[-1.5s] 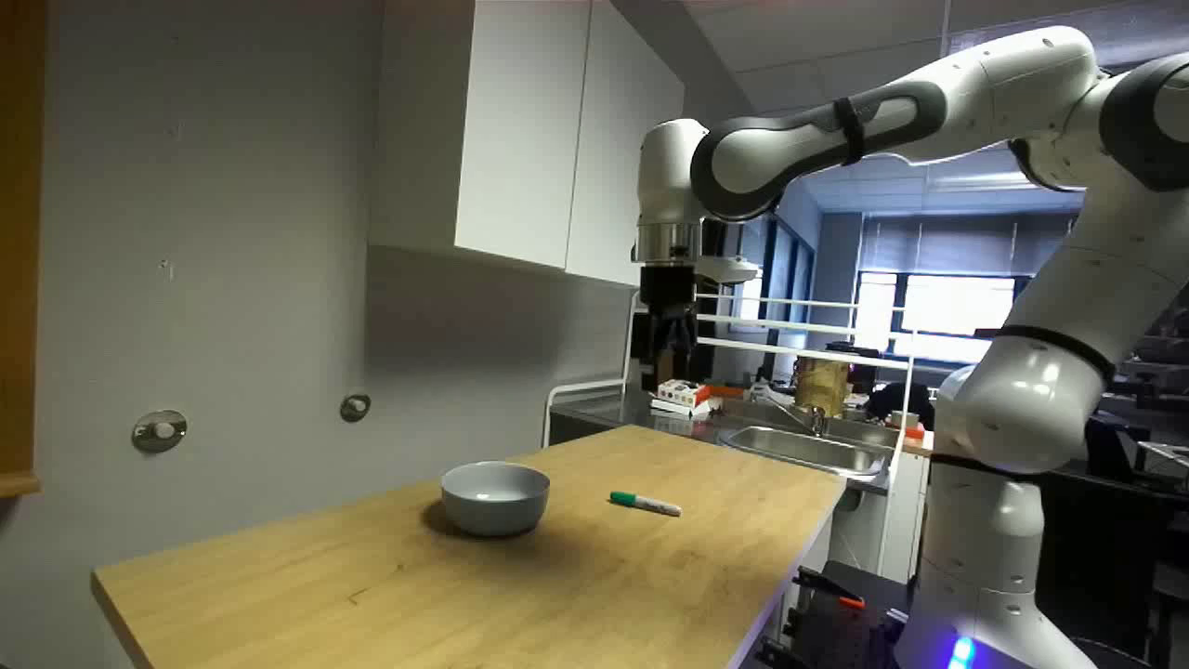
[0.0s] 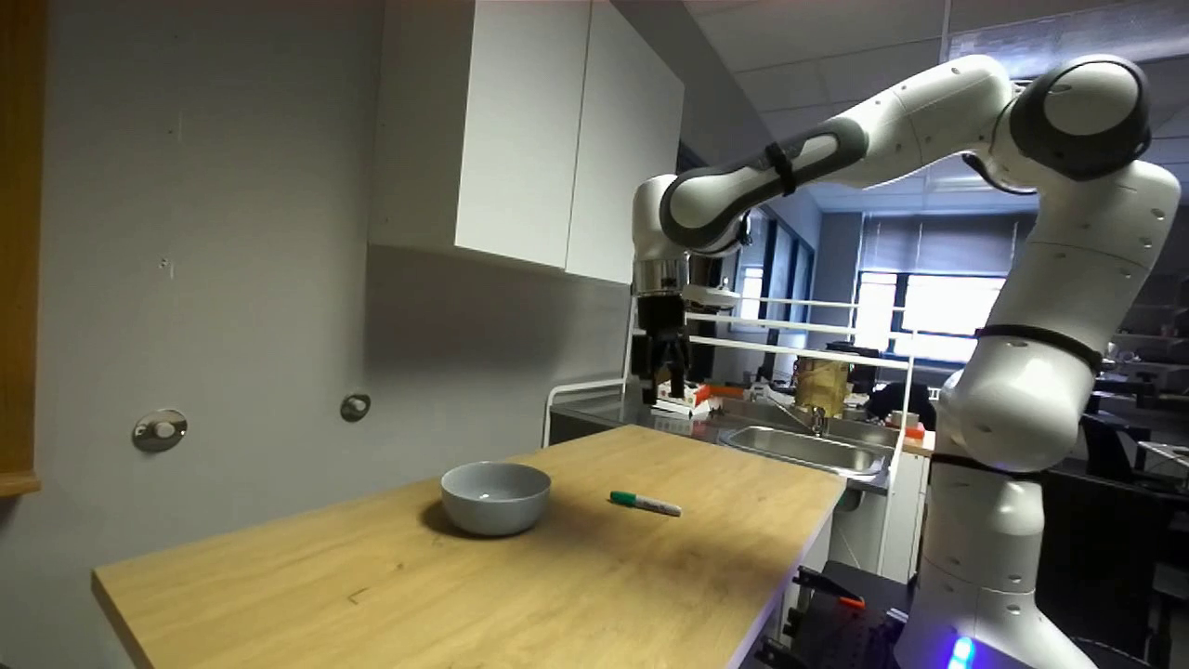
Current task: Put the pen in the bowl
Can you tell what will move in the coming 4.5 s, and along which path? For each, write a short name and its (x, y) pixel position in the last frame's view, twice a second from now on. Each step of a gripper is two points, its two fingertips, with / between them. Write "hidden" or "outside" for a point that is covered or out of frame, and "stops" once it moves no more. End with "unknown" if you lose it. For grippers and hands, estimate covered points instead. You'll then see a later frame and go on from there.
green-capped marker pen: (645, 504) (645, 504) (645, 504) (645, 504) (645, 504) (645, 502) (637, 491) (601, 449) (561, 426) (518, 441)
gripper: (676, 397)/(651, 403) (672, 416)/(650, 420) (656, 446)/(630, 448) (665, 479)/(636, 481) (669, 496)/(640, 500) (667, 505)/(649, 509) (655, 501)/(650, 503) (607, 453)/(600, 455) (563, 414)/(554, 414) (520, 434)/(510, 433)

